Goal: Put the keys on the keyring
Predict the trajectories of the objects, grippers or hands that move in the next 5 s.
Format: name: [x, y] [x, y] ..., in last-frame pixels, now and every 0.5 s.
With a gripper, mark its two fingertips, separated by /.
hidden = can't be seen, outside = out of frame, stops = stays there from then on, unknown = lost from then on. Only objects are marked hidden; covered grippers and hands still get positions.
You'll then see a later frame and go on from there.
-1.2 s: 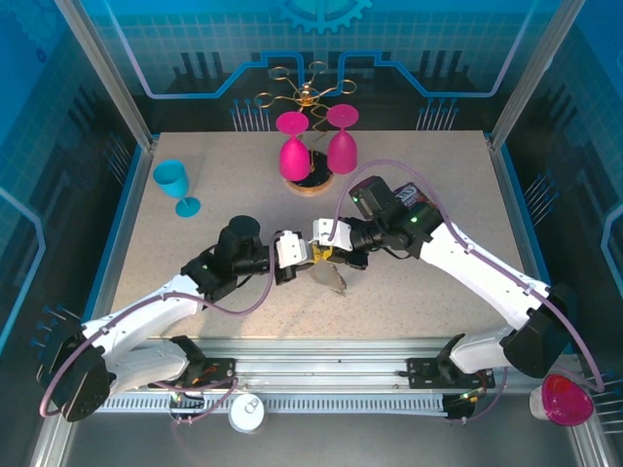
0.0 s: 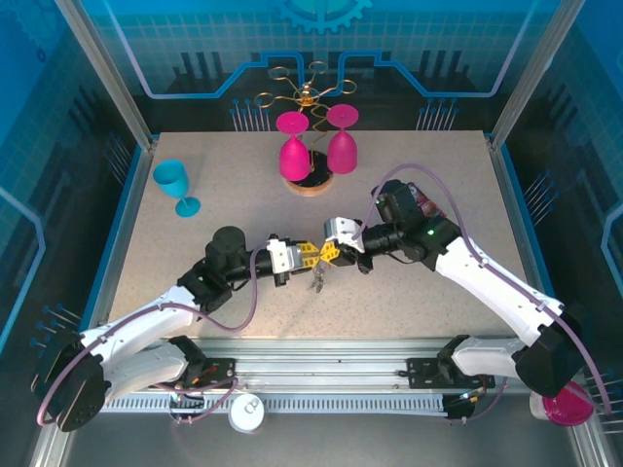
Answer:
robot's right gripper: [322, 257]/[322, 256] [322, 261]/[321, 252] [329, 252]/[333, 238] [327, 250]/[328, 248] [327, 259]/[327, 258] [328, 250]/[328, 249] [321, 247]/[321, 246] [334, 253]/[337, 236] [322, 257]/[322, 246] [320, 251]/[320, 250] [322, 258]/[324, 240]

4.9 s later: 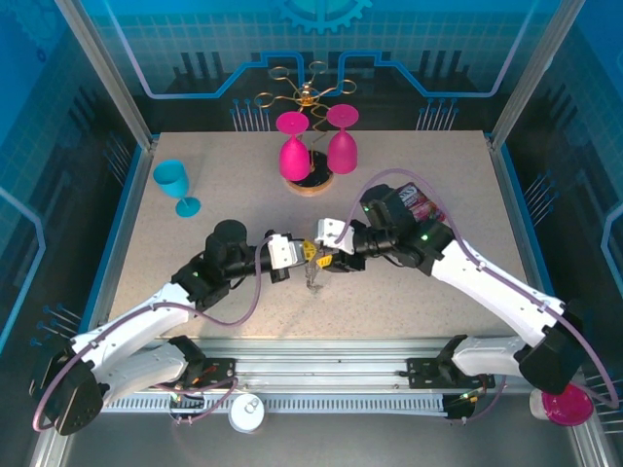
metal keyring plate with rings: [312, 269] [318, 266] [316, 266] [295, 274] [328, 265] [320, 268] [312, 261] [252, 251] [259, 266] [301, 271] [307, 271]
key with green tag: [314, 289] [323, 296] [316, 291] [274, 282] [345, 275] [321, 291] [317, 284] [260, 271] [233, 269] [266, 269] [273, 269]
key with red tag: [320, 255] [323, 248] [324, 248] [321, 254] [325, 248] [325, 247] [316, 243] hidden hidden hidden [347, 277]
robot's left gripper: [315, 250]/[315, 250] [316, 248]/[316, 248] [316, 245]/[316, 245] [318, 247]/[318, 247] [315, 248]/[315, 248] [316, 248]/[316, 248] [286, 225]/[307, 258] [174, 209]/[214, 204] [168, 217]/[206, 205] [180, 218]/[218, 209] [187, 220]/[224, 216]
robot's right gripper: [320, 261]/[320, 244] [328, 263]/[332, 246] [325, 252]/[327, 248] [315, 257]/[316, 256] [328, 250]/[328, 249] [330, 248]/[330, 247] [326, 235]/[326, 234] [250, 227]/[250, 226] [284, 258]/[284, 257] [356, 280]/[355, 271] [399, 227]/[413, 219]

